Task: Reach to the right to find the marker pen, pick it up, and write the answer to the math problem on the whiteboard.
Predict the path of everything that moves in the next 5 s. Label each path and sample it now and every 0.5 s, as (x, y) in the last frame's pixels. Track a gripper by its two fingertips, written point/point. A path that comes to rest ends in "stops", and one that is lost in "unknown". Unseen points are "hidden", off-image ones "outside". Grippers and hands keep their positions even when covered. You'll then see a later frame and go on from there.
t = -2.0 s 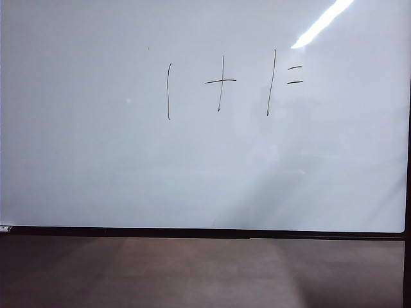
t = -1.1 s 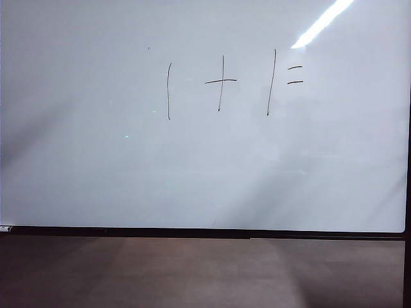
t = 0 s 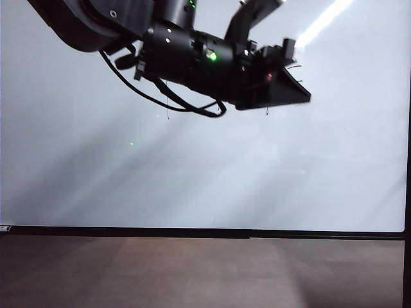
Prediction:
robot's left gripper: (309, 99)/(310, 99) (319, 99)/(320, 99) (319, 99)/(320, 99) stops

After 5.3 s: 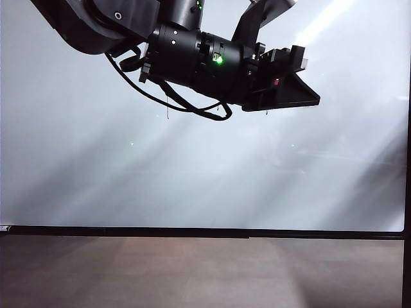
marker pen: hidden hidden hidden hidden (367, 30) (343, 41) (337, 44) (335, 44) (340, 43) (356, 44) (372, 45)
robot's left gripper: (316, 101)/(317, 101) (316, 103)/(317, 103) (316, 103)/(317, 103) (283, 115)/(283, 115) (257, 52)/(257, 51) (258, 73)/(259, 72) (258, 77)/(259, 77) stops
robot's right gripper: outside outside outside outside (381, 25)/(387, 27) (356, 37)/(360, 39) (349, 49)/(353, 51) (347, 44)/(351, 45) (350, 42)/(355, 43) (369, 43)/(374, 44) (387, 44)/(392, 45)

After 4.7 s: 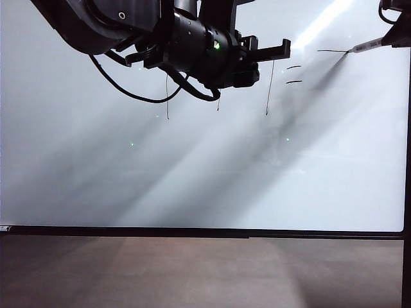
marker pen: (371, 45) (373, 45) (375, 50) (373, 63) (362, 81) (355, 86) (340, 79) (339, 79) (350, 75) (364, 69) (345, 73)
robot's right gripper: (385, 44)/(390, 45) (387, 44)/(392, 45) (388, 50)/(393, 51) (385, 62)/(390, 63) (376, 93)/(382, 95) (366, 89)/(371, 90) (350, 81)/(355, 82) (352, 81)/(357, 83) (367, 83)/(373, 85) (380, 72)/(385, 73) (352, 73)/(357, 74)

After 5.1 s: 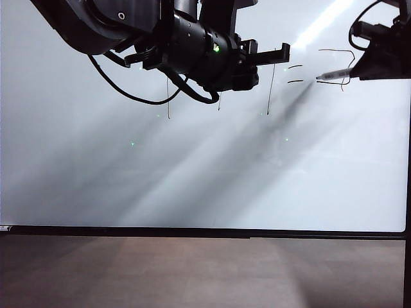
marker pen: (340, 74) (339, 76) (338, 80) (336, 97) (336, 110) (360, 108) (391, 93) (401, 64) hidden hidden hidden
robot's right gripper: (351, 76)/(356, 77) (350, 77)/(355, 78) (348, 86)/(353, 87) (349, 97)/(354, 99) (348, 116)/(353, 117) (368, 112)/(373, 113) (391, 89)/(395, 90) outside outside outside outside

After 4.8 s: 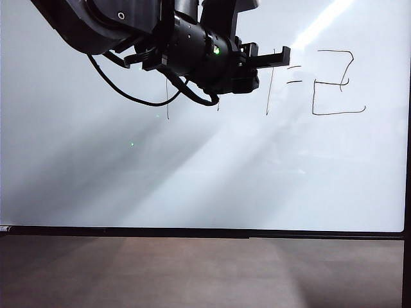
robot's left gripper: (258, 84)/(259, 84) (258, 84)/(259, 84) (194, 88)/(194, 89) outside outside outside outside outside outside stops

